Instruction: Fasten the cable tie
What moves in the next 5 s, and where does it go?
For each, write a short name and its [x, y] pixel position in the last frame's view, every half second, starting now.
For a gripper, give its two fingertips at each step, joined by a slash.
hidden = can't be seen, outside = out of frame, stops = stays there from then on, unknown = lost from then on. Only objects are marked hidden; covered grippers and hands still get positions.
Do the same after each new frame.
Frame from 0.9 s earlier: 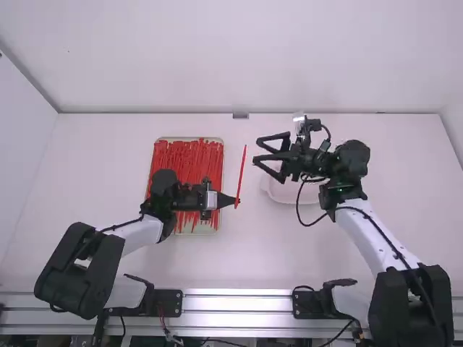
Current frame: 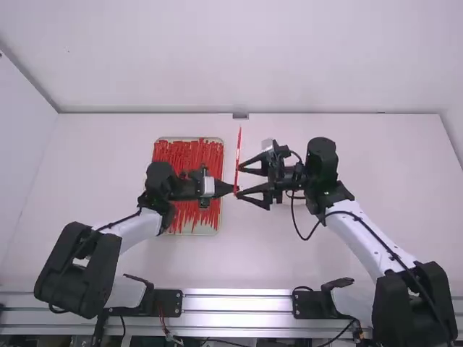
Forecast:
red cable tie: [237, 163] [237, 157] [239, 158] [248, 154] [270, 149] [295, 145] [294, 157] [291, 171] [289, 178] stops
robot's left gripper: [239, 189]/[239, 189] [240, 183]/[240, 183] [242, 183]/[242, 183] [238, 159]/[244, 193] [237, 149]/[247, 176] [230, 145]/[242, 172] [222, 143]/[236, 168] [213, 144]/[232, 164] [208, 149]/[228, 167] [205, 147]/[226, 165] [174, 155]/[195, 162]
robot's right gripper: [237, 193]/[238, 168] [233, 187]/[237, 165] [232, 177]/[233, 174] [238, 172]/[238, 172] [270, 154]/[270, 154] [287, 155]/[287, 155] [287, 166]/[287, 166] [279, 168]/[303, 169] [281, 168]/[306, 169] [278, 171]/[306, 169] [313, 164]/[339, 163]

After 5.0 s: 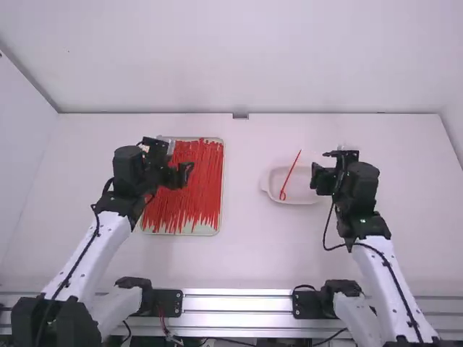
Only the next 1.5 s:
robot's left gripper: [174, 155]/[195, 162] [157, 183]/[171, 185] [157, 209]/[161, 210] [156, 205]/[156, 205]
robot's right gripper: [313, 164]/[339, 163] [323, 191]/[338, 191] [325, 209]/[329, 209] [332, 200]/[332, 200]

